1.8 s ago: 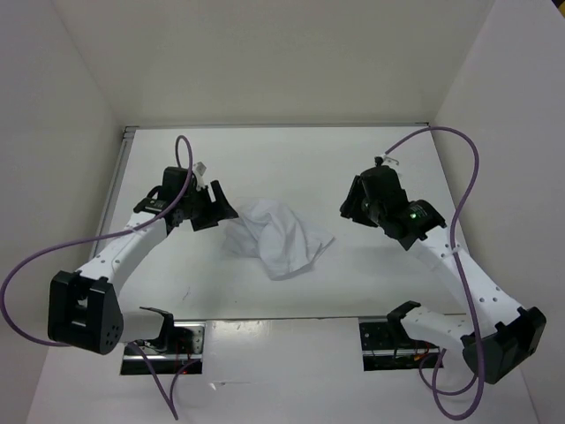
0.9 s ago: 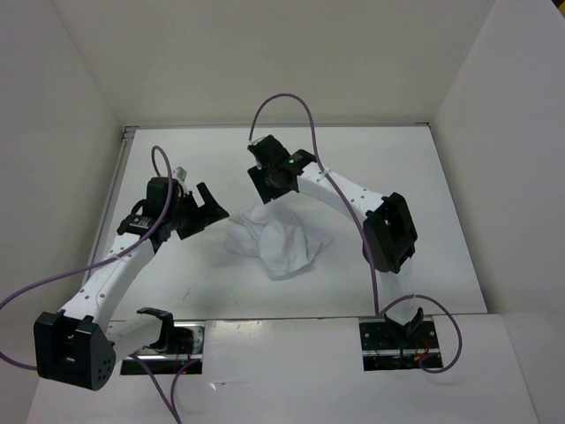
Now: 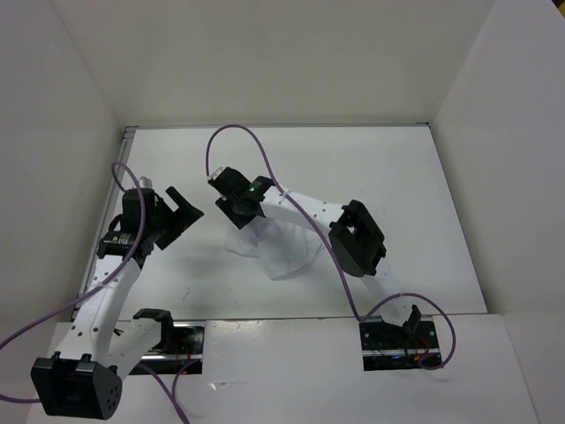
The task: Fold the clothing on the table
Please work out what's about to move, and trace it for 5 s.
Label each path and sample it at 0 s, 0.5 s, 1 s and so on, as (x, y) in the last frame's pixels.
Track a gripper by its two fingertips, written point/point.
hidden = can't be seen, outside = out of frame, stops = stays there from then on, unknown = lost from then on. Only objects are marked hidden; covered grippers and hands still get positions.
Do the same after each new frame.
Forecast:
white cloth garment: (276, 237) (265, 204) (254, 172) (242, 139) (255, 211) (265, 220) (263, 223) (261, 238) (252, 242) (272, 233) (287, 230)
robot's left gripper: (180, 231)/(201, 213) (177, 231)/(198, 211) (177, 232)/(198, 213) (180, 229)/(200, 210) (180, 227)/(200, 208) (177, 226)/(197, 207) (177, 228)/(197, 209) (175, 228)/(196, 209) (175, 228)/(195, 209) (177, 227)/(196, 207) (212, 226)/(231, 211)
robot's right gripper: (241, 221)/(249, 213) (245, 210)/(253, 204) (250, 216)/(250, 216) (273, 122)/(273, 122) (253, 183)/(253, 183) (254, 174)/(254, 174) (241, 140)/(241, 140) (244, 177)/(244, 177) (249, 184)/(249, 184) (303, 170)/(303, 171) (321, 161)/(334, 163)

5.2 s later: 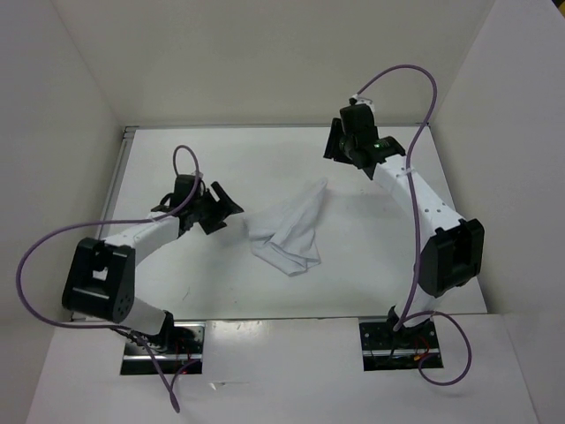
white cloth garment: (287, 230) (287, 230) (280, 220) (275, 213) (275, 212) (272, 213) (269, 212) (271, 178) (285, 77) (275, 164) (277, 191)
robot's left gripper: (226, 223)/(242, 210) (244, 225)/(248, 220) (246, 200)/(246, 200) (242, 179)/(242, 179) (238, 182)/(238, 182) (234, 183)/(234, 183) (226, 183)/(226, 183) (232, 143)/(232, 143) (220, 73)/(220, 73) (214, 111)/(214, 111) (222, 129)/(222, 129)
robot's right gripper: (328, 151)/(341, 154) (331, 157)/(345, 160) (330, 167)/(344, 170) (323, 181)/(333, 186) (311, 162)/(320, 167) (302, 169)/(311, 172) (306, 173)/(306, 173) (305, 148)/(305, 148) (338, 57)/(338, 57) (333, 120)/(333, 120) (333, 143)/(333, 143)

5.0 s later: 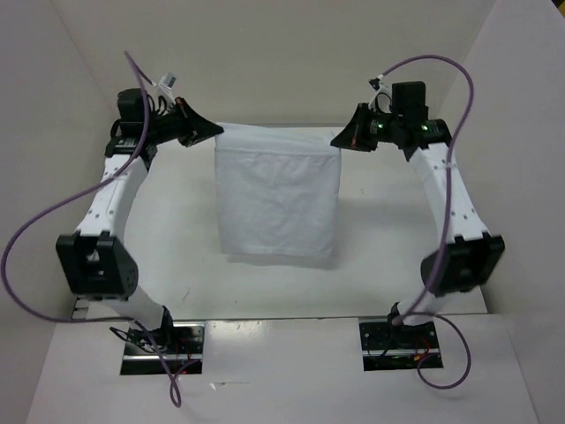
white cloth garment: (277, 193) (281, 139) (283, 222) (286, 258) (290, 258) (293, 259) (295, 258) (298, 256) (298, 255) (295, 249) (290, 236)
robot's left gripper: (222, 129)/(222, 129) (220, 88)/(220, 88) (239, 241)/(239, 241) (237, 238)/(237, 238) (249, 218)/(249, 218) (255, 222)/(255, 222) (259, 223)/(259, 223) (254, 225)/(265, 219) (262, 207)/(263, 206) (280, 251)/(280, 251) (269, 232)/(269, 232)
robot's right gripper: (333, 143)/(333, 143) (336, 98)/(336, 98) (322, 247)/(322, 247) (330, 254)/(330, 254) (343, 250)/(343, 250) (348, 252)/(348, 252) (351, 252)/(351, 252) (353, 242)/(360, 247) (359, 229)/(363, 233) (347, 255)/(347, 255) (335, 233)/(335, 233)

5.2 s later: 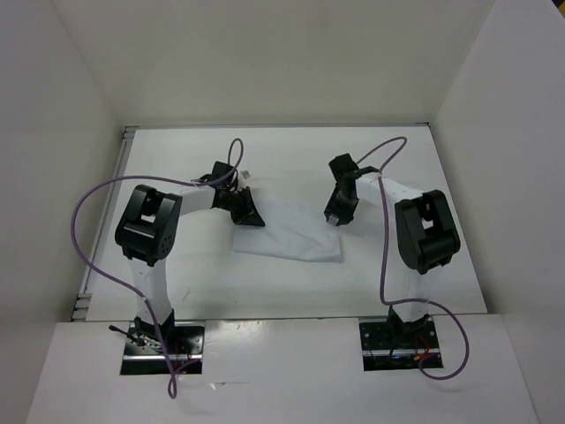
white cloth garment: (288, 231) (288, 231) (287, 232) (285, 232) (285, 231) (284, 229) (283, 229) (283, 228) (292, 226) (300, 224) (298, 226)
robot's left gripper: (264, 224)/(264, 224) (267, 209)/(267, 209) (269, 205)/(269, 205) (288, 238)/(288, 238) (286, 252)/(286, 252) (293, 250)/(293, 250) (283, 236)/(284, 235) (242, 228)/(243, 228) (245, 231)/(246, 231) (272, 232)/(273, 232) (272, 233)/(273, 233)
robot's right gripper: (330, 220)/(338, 223) (336, 218)/(350, 225) (333, 234)/(339, 236) (333, 235)/(333, 235) (333, 235)/(333, 235) (316, 210)/(316, 210) (311, 210)/(311, 210) (311, 207)/(311, 207) (311, 206)/(312, 206) (318, 203)/(318, 203) (292, 208)/(292, 209)

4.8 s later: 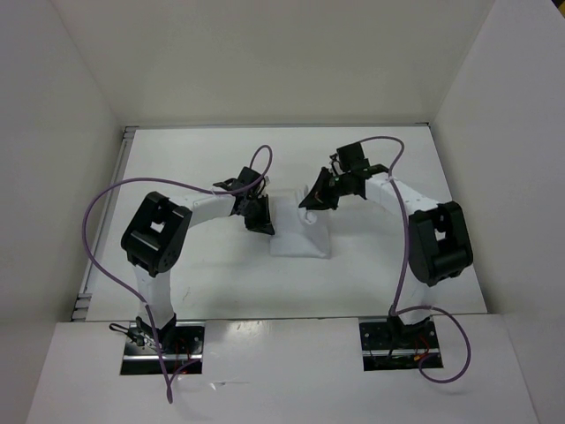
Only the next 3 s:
robot's left gripper: (273, 233)/(273, 233) (272, 233)/(273, 233) (257, 225)/(258, 224) (272, 195)/(274, 195) (276, 218)/(277, 218) (271, 217)/(271, 217) (242, 197)/(255, 195)
robot's right gripper: (301, 207)/(301, 207) (282, 213)/(282, 213) (272, 209)/(277, 213) (280, 207)/(280, 207) (276, 233)/(276, 233) (268, 253)/(268, 253) (299, 202)/(303, 205)

